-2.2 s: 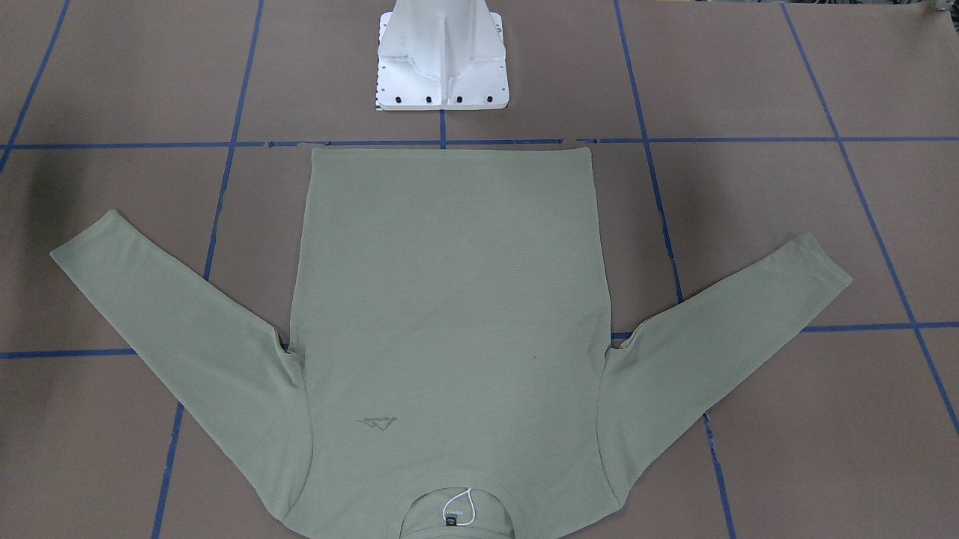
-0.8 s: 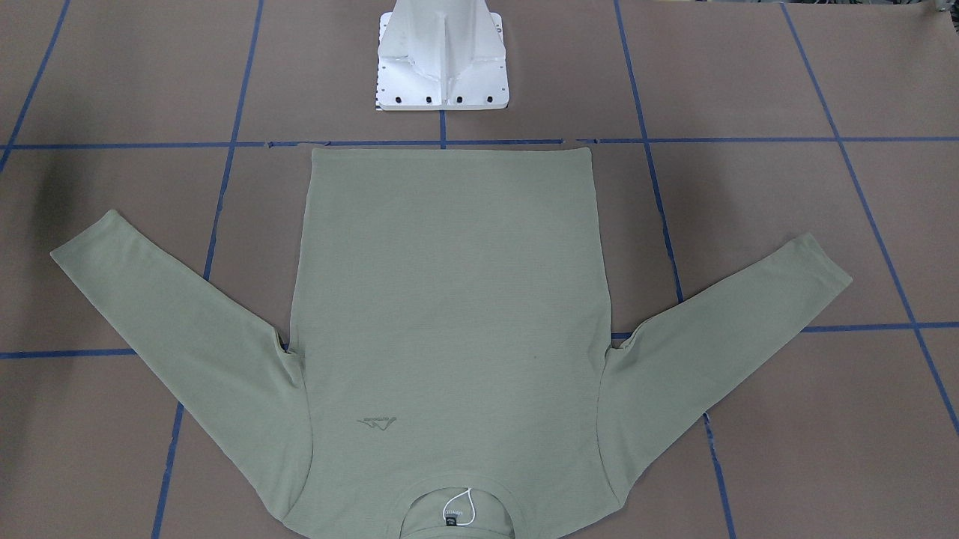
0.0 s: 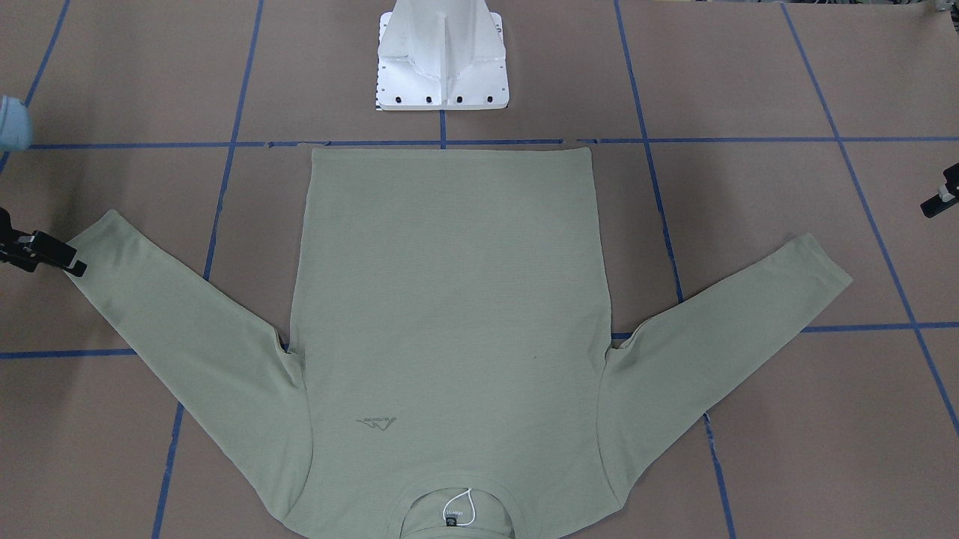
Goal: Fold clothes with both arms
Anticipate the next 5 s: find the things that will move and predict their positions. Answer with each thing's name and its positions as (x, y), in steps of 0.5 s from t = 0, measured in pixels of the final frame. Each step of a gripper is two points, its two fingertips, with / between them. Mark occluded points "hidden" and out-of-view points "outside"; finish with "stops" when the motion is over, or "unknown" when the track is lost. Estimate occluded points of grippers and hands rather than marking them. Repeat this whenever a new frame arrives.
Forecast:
green long-sleeved shirt: (448, 356) (448, 356) (448, 356) (448, 356) (448, 356) (448, 356) (452, 358) (461, 356) (470, 355) (479, 353) (479, 353)
robot's right gripper: (82, 272)/(37, 269) (75, 261)/(39, 250) (70, 258)/(39, 246) (72, 264)/(45, 253) (71, 262)/(53, 255) (76, 249)/(75, 249) (160, 272)/(159, 272) (334, 333)/(333, 332) (538, 330)/(536, 329) (602, 303)/(600, 303) (606, 315)/(602, 314)

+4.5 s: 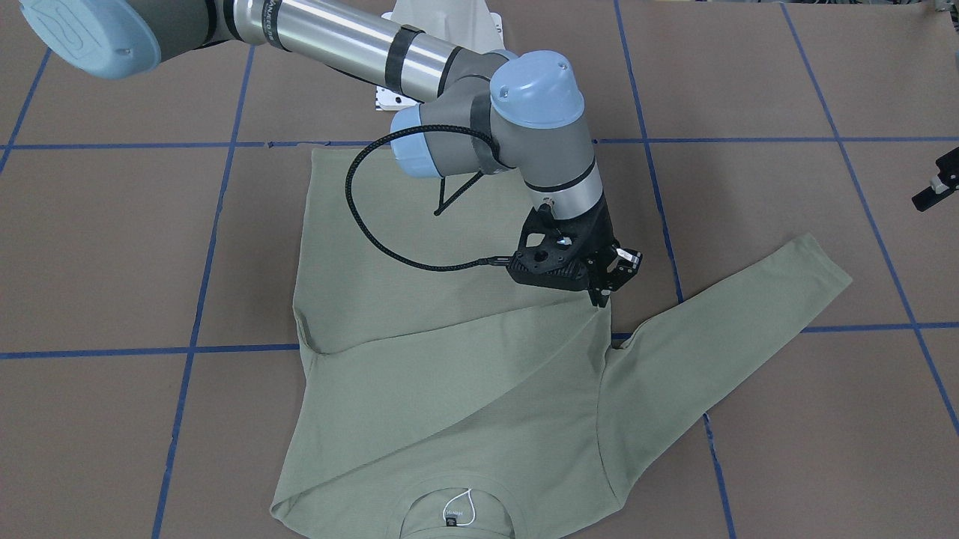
robot's left gripper: outside/(916, 207) outside/(916, 206) outside/(918, 227) (936, 284)/(889, 269) (899, 287)/(854, 280) (879, 286)/(837, 280) (864, 282)/(827, 277) (861, 280)/(828, 275) (853, 278)/(831, 275) (839, 277)/(838, 277) (806, 264)/(805, 264)
robot's right gripper: (602, 304)/(600, 303) (606, 316)/(603, 315) (655, 314)/(601, 308) (598, 334)/(531, 326) (491, 334)/(432, 327) (472, 328)/(415, 322) (412, 314)/(360, 310) (282, 316)/(234, 313) (250, 314)/(203, 311) (246, 311)/(200, 308) (218, 316)/(174, 311)

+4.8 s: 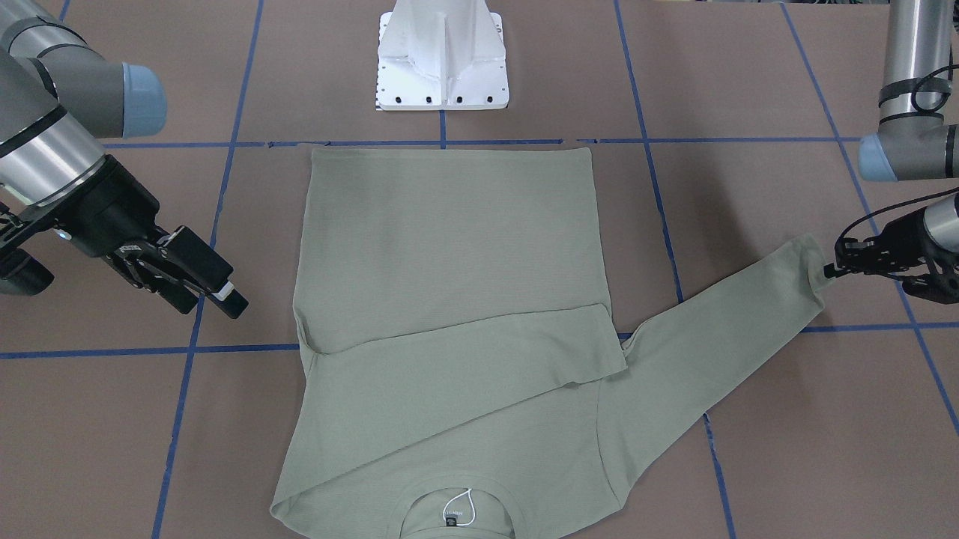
green long-sleeved shirt: (479, 353) (472, 354) (465, 355) (459, 354) stops
robot's left gripper: (827, 275)/(826, 274) (766, 257)/(765, 257) (608, 279)/(607, 279) (411, 357)/(410, 356) (335, 363)/(334, 363) (312, 359)/(309, 359) (301, 351)/(292, 350) (303, 343)/(263, 340) (353, 325)/(310, 322) (445, 267)/(410, 257) (458, 246)/(425, 232)
robot's right gripper: (240, 312)/(194, 309) (161, 321)/(117, 317) (25, 344)/outside outside outside outside outside outside (110, 296)/(69, 287) (260, 203)/(227, 192) (325, 166)/(296, 152)

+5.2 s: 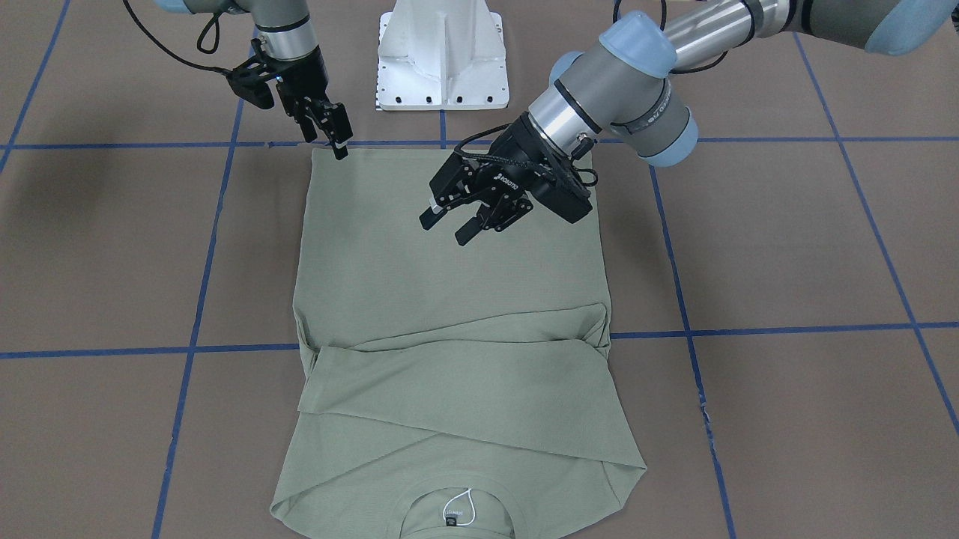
robot's left gripper: (456, 243)/(424, 227) (457, 244)/(424, 228) (457, 244)/(424, 228) (456, 243)/(423, 226) (457, 243)/(424, 227) (470, 239)/(438, 224) (517, 205)/(485, 198) (598, 163)/(568, 166) (593, 150)/(567, 157) (593, 152)/(570, 159) (583, 156)/(577, 158)
robot's right gripper: (341, 160)/(313, 144) (340, 162)/(314, 145) (335, 167)/(310, 150) (332, 165)/(310, 150) (321, 161)/(315, 157) (321, 152)/(320, 151) (321, 137)/(320, 136) stops

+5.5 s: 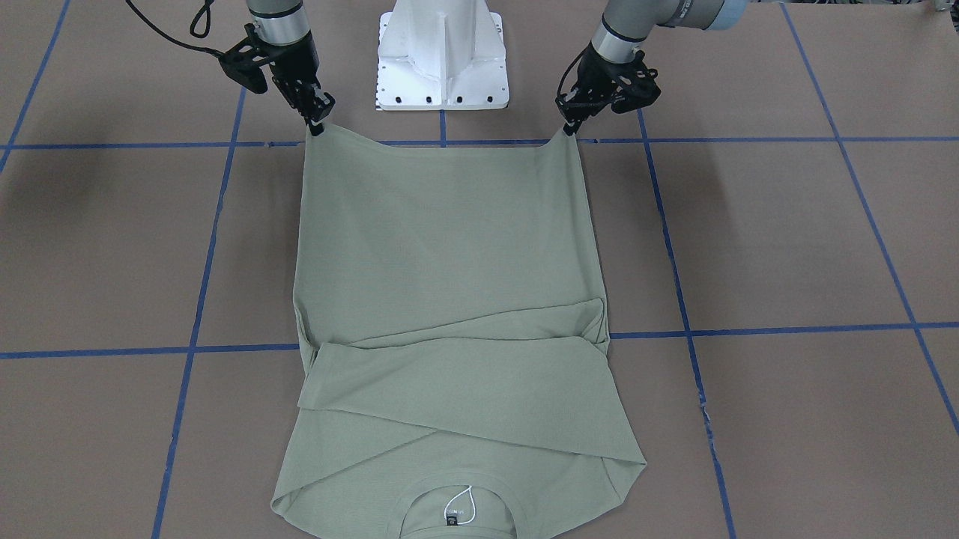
green long-sleeved shirt: (453, 347) (446, 307) (440, 267) (443, 295) (447, 316) (450, 327) (452, 338) stops
robot's left gripper: (567, 133)/(566, 134) (542, 58)/(541, 58) (542, 38)/(541, 39) (553, 108)/(552, 108) (586, 240)/(585, 240) (619, 339)/(617, 339) (629, 371)/(628, 372) (635, 375)/(630, 376) (642, 371)/(621, 375) stops
robot's right gripper: (318, 133)/(317, 133) (306, 79)/(305, 78) (290, 73)/(288, 72) (282, 154)/(280, 154) (257, 286)/(255, 285) (272, 384)/(270, 383) (283, 405)/(281, 404) (293, 410)/(284, 405) (296, 375)/(257, 354) (286, 295)/(247, 274) (306, 269)/(273, 246)

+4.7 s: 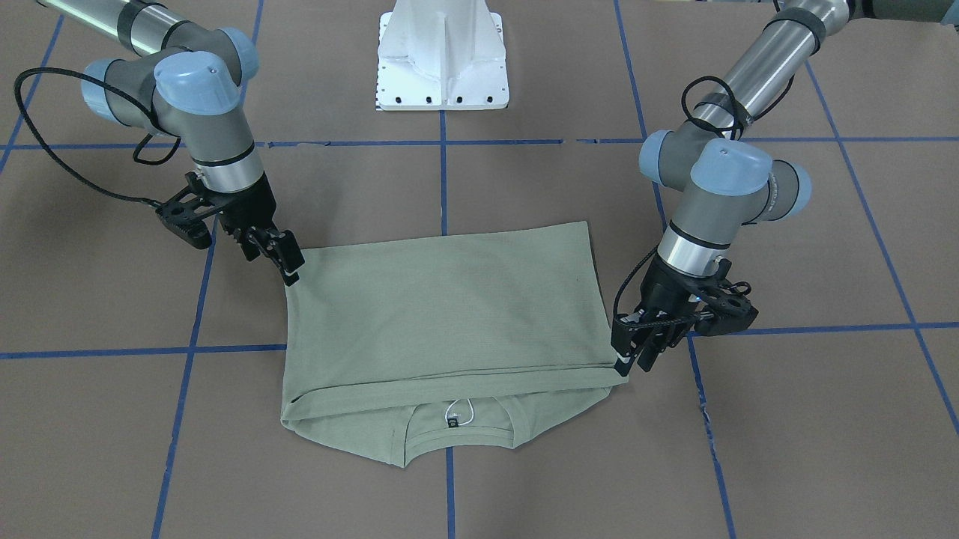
green long-sleeved shirt: (448, 338) (448, 338) (448, 338) (438, 323) (419, 294) (401, 262) (387, 221) (375, 187) stops
robot's left gripper: (642, 370)/(620, 374) (644, 370)/(623, 375) (644, 370)/(623, 375) (645, 371)/(624, 375) (637, 365)/(616, 368) (611, 298)/(591, 298) (612, 247)/(593, 245) (580, 208)/(557, 209) (555, 188)/(529, 191) (544, 188)/(522, 191) (538, 187)/(519, 189)
robot's right gripper: (292, 283)/(256, 260) (307, 268)/(275, 245) (295, 268)/(281, 258) (289, 260)/(288, 259) (288, 200)/(287, 200) (307, 95)/(306, 95) (306, 29)/(304, 28) (320, 43)/(293, 30) (333, 92)/(294, 74) (327, 130)/(286, 111) (333, 144)/(292, 125)

